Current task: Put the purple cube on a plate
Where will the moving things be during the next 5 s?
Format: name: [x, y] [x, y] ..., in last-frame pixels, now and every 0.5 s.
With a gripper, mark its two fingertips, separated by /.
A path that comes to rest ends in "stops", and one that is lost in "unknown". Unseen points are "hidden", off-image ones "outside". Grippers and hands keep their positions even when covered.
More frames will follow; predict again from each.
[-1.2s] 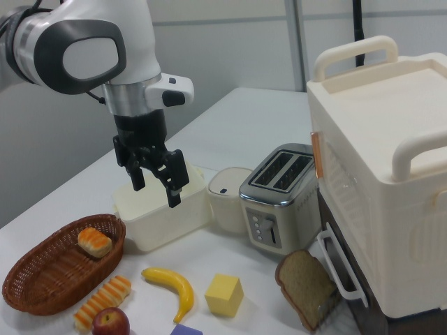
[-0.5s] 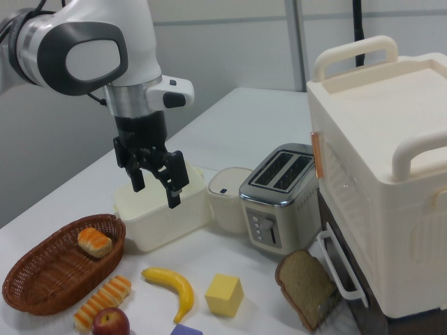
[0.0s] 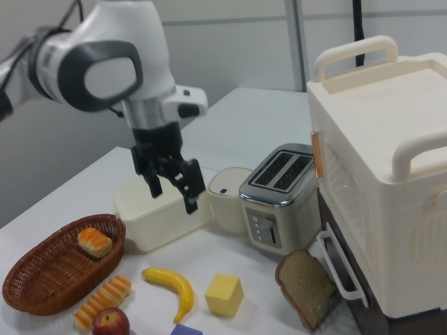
gripper: [192, 211]/[160, 197] [195, 280]/[161, 269] [199, 331]/[164, 324] outside outside/[170, 333] outside/[156, 328] outside [219, 325]/[196, 316] outside outside [235, 278]/[198, 262]

